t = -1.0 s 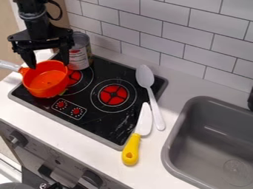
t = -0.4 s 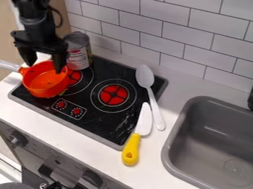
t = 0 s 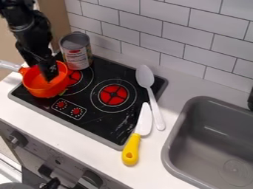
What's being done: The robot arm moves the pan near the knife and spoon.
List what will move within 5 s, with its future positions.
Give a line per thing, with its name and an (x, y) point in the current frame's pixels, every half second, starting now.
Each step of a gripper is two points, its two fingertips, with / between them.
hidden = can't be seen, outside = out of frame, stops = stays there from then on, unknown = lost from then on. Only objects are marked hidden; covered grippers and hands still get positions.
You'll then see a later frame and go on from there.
orange pan with grey handle: (42, 78) (42, 78) (42, 78) (41, 78) (37, 80) (34, 83) (51, 87) (77, 96) (104, 106) (108, 103) (109, 103)
black robot gripper: (33, 67)/(49, 81) (35, 72)/(43, 91) (39, 82)/(43, 105) (42, 86)/(46, 108) (46, 87)/(51, 101) (50, 89)/(56, 94) (73, 87)/(81, 90) (100, 92)/(108, 95) (126, 102)/(134, 105) (125, 101)/(139, 101) (115, 91)/(145, 91)

